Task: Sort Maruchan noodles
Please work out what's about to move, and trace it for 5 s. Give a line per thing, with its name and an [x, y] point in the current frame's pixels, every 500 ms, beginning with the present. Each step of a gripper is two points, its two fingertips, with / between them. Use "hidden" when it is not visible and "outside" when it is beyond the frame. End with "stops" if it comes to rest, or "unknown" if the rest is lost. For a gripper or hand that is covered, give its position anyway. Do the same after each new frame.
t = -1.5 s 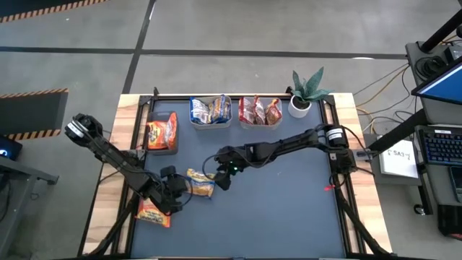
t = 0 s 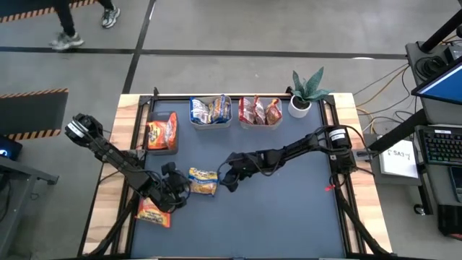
robot's left gripper: [192, 183]/[192, 183] [190, 180]/[190, 180] [189, 180]/[189, 180] [190, 180]/[190, 180] [191, 181]/[191, 181] [191, 180]/[191, 180] [192, 181]/[192, 181] [193, 180]/[194, 183] [189, 167]/[194, 177] [193, 171]/[196, 182] [196, 166]/[199, 176]
robot's right gripper: [219, 183]/[225, 175] [220, 181]/[226, 174] [218, 179]/[223, 172] [211, 182]/[216, 176] [207, 186]/[212, 179] [207, 183]/[211, 178] [209, 181]/[210, 179] [210, 178]/[210, 178] [213, 173]/[213, 173] [215, 176]/[215, 175] [214, 176]/[214, 176]

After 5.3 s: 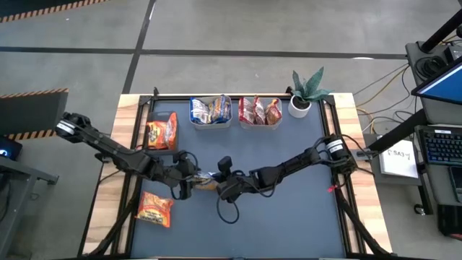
blue and yellow noodle packet: [204, 180] [204, 180] [205, 179] [205, 179] [206, 179] [207, 178] [210, 175] [213, 161] [205, 119] [206, 100] [212, 101]
robot's left gripper: [201, 171]/[202, 181] [202, 172]/[203, 182] [203, 175]/[203, 180] [203, 175]/[204, 180] [203, 175]/[204, 180] [203, 176]/[204, 180] [205, 173]/[206, 176] [209, 164]/[210, 166] [199, 115]/[200, 116] [199, 101]/[200, 101] [208, 100]/[211, 101]
robot's right gripper: [213, 176]/[213, 176] [212, 176]/[212, 176] [212, 176]/[212, 176] [212, 176]/[212, 175] [212, 176]/[212, 174] [213, 179]/[212, 171] [228, 171]/[229, 162] [243, 161]/[246, 152] [248, 147]/[252, 138] [252, 139]/[257, 131] [252, 139]/[257, 131]

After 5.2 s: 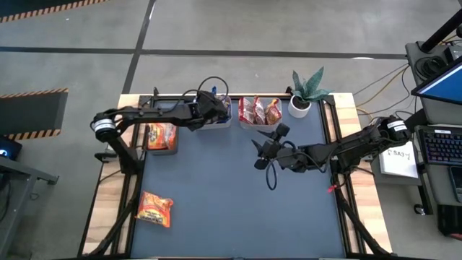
robot's left gripper: [208, 101]/[214, 102] [213, 104]/[221, 106] [214, 106]/[222, 108] [211, 106]/[219, 108] [213, 99]/[221, 102] [213, 95]/[220, 98] [213, 95]/[221, 99] [205, 121]/[211, 128] [182, 186]/[188, 192] [159, 203]/[166, 208] [161, 201]/[167, 206]

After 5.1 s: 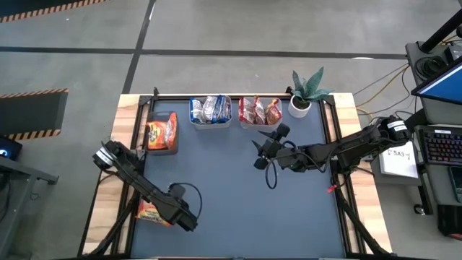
orange noodle packet: [154, 209] [169, 192] [181, 171] [167, 135] [161, 128] [160, 129] [161, 129] [161, 129] [160, 130] stops
robot's left gripper: [162, 202]/[167, 206] [178, 194]/[178, 194] [189, 166]/[189, 166] [170, 129]/[170, 129] [151, 107]/[151, 107] [159, 111]/[159, 111] [166, 118]/[166, 118] [165, 119]/[166, 122] [165, 110]/[169, 113] [169, 122]/[170, 122] [169, 131]/[169, 131]

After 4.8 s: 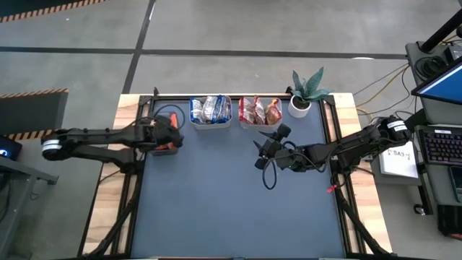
robot's left gripper: [169, 128]/[169, 128] [169, 132]/[169, 132] [181, 123]/[181, 123] [191, 156]/[191, 156] [178, 143]/[178, 143] [170, 136]/[170, 136] [171, 137]/[171, 137] stops
robot's right gripper: [254, 140]/[259, 133] [254, 140]/[259, 133] [254, 140]/[259, 133] [252, 153]/[254, 144] [268, 147]/[270, 138] [285, 143]/[287, 134] [292, 142]/[294, 134] [294, 146]/[295, 138] [292, 147]/[293, 139] stops

